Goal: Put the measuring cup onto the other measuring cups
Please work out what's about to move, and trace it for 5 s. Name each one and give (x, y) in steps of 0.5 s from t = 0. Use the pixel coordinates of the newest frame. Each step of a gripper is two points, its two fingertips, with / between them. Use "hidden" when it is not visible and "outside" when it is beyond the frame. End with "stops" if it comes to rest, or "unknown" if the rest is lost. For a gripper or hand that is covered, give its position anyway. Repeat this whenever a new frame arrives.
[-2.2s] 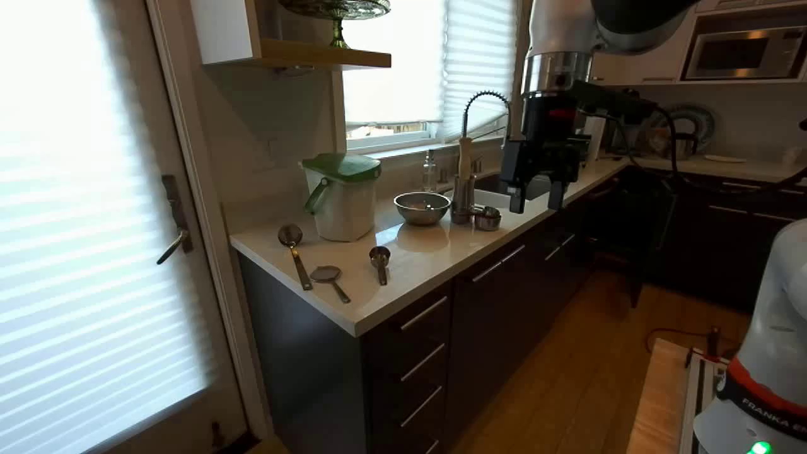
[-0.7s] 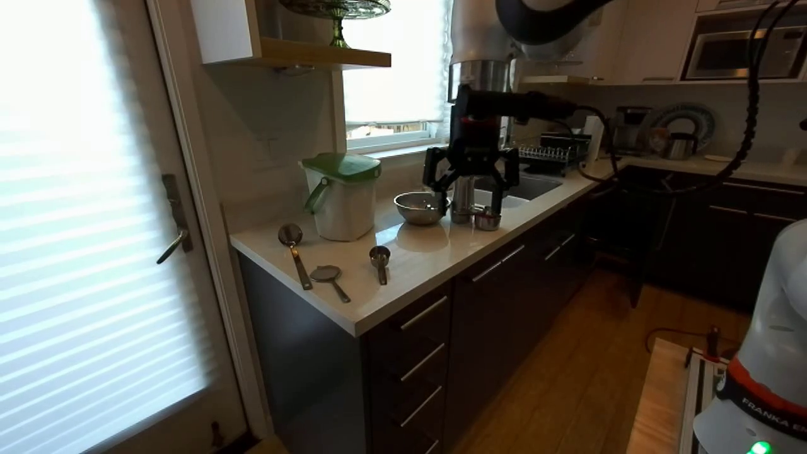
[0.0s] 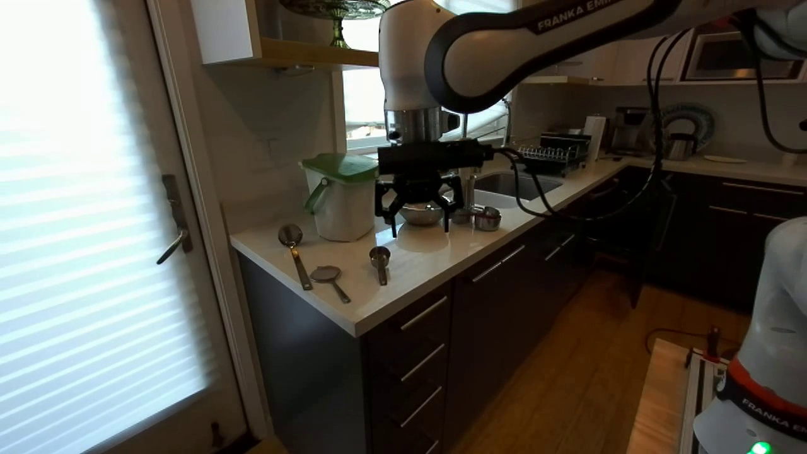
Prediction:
small metal measuring cup: (380, 262) (380, 262) (380, 262) (380, 262) (380, 262) (380, 262) (380, 262) (378, 262) (376, 261) (383, 233) (424, 212)
gripper: (444, 228)/(397, 233) (441, 228)/(394, 233) (433, 230)/(389, 235) (416, 245)/(376, 248) (404, 253)/(366, 256) (399, 257)/(364, 260) (392, 264)/(367, 266) (388, 270)/(372, 271) (382, 268)/(374, 269) (391, 241)/(382, 241) (427, 224)/(420, 222)

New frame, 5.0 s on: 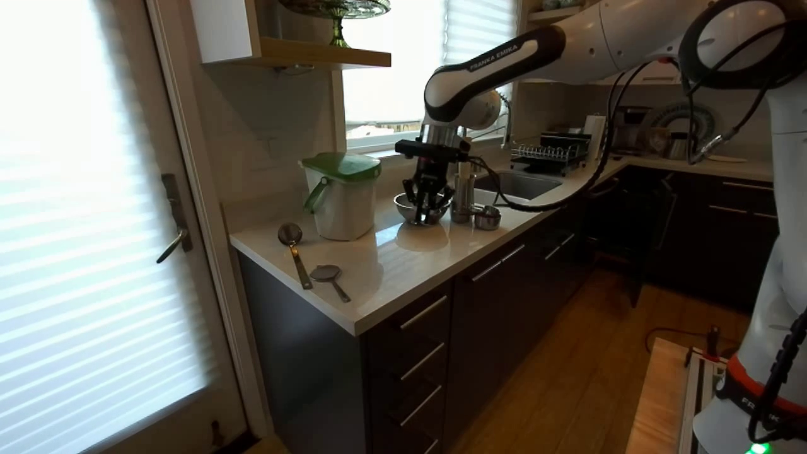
small metal measuring cup: (424, 212) (444, 215) (453, 210) (469, 203) (482, 202) (488, 202) (488, 204) stops
gripper: (427, 224)/(420, 222) (441, 224)/(434, 222) (447, 213)/(441, 211) (468, 201)/(464, 199) (479, 203)/(476, 201) (481, 201)/(480, 199) (481, 203)/(480, 200) stops

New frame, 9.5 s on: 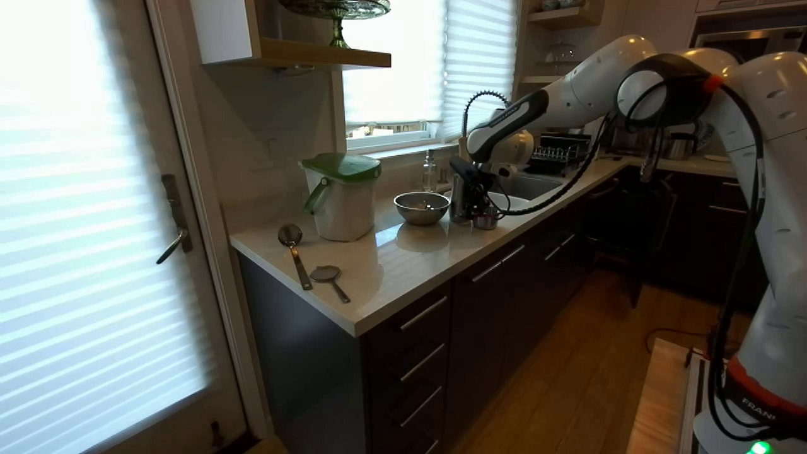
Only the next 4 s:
gripper: (471, 219)/(469, 216) (472, 218)/(470, 214) (473, 212)/(470, 209) (472, 213)/(469, 210) (470, 218)/(468, 215) (472, 221)/(467, 216) (474, 223)/(465, 213) (475, 211)/(464, 199) (488, 205)/(466, 194)

